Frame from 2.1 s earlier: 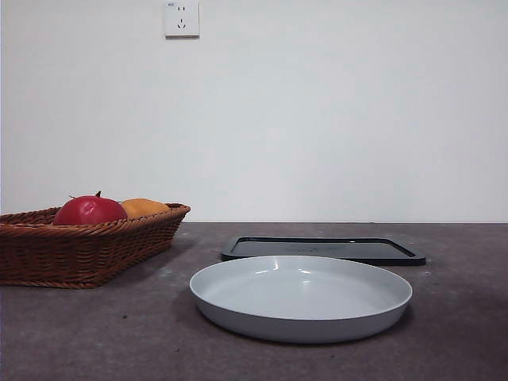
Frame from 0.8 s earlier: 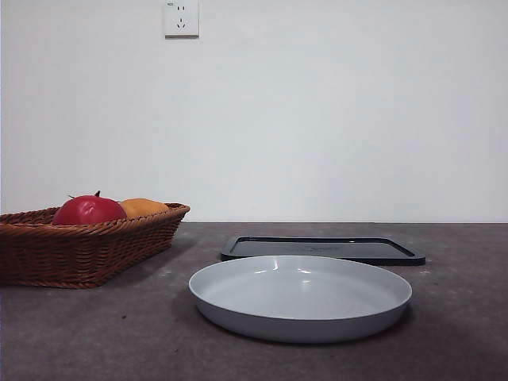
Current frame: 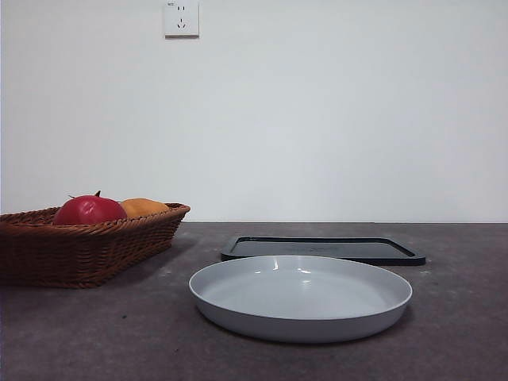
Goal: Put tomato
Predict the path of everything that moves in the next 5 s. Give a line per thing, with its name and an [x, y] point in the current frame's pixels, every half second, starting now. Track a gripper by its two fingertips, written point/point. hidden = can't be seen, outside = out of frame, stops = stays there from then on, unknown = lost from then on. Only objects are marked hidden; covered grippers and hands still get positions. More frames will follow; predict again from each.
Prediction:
red tomato: [90, 230] [90, 230] [90, 230] [90, 230] [90, 230] [89, 230] [112, 170] [200, 127] [294, 215] [302, 259] [298, 267]
left gripper: outside outside outside [75, 67]/[14, 107] [102, 152]/[43, 171] [116, 201]/[57, 216] [136, 153]/[80, 174] [220, 106]/[166, 134] [318, 200]/[258, 212] [329, 225]/[267, 230] [329, 177]/[263, 191]

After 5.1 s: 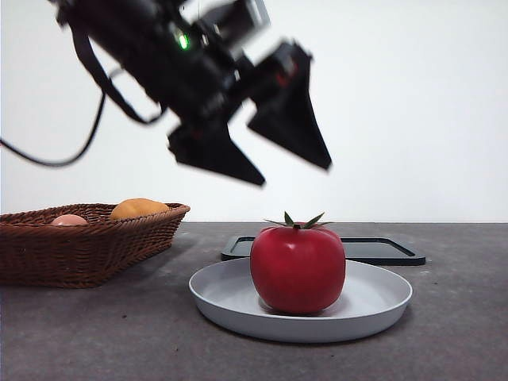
red tomato: [298, 268] [299, 267] [299, 267] [299, 267] [299, 267] [299, 267] [297, 261] [295, 239] [307, 162] [312, 214] [312, 229]
left gripper: [329, 167]/[263, 183] [168, 40]/[112, 69] outside outside outside outside outside outside outside outside outside
right gripper: outside outside outside outside [310, 60]/[369, 119] [272, 183]/[337, 208] [262, 233]/[329, 240] [262, 242]/[328, 238] [281, 162]/[333, 164] [289, 215]/[335, 213] [288, 230]/[335, 227]

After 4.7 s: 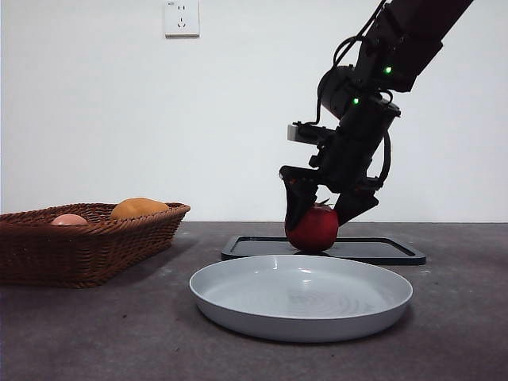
right gripper: [289, 230]/[334, 227] [287, 230]/[337, 228] [286, 207]/[336, 209] [298, 139]/[350, 151] [332, 60]/[387, 83] [389, 0]/[439, 13] outside outside outside outside outside

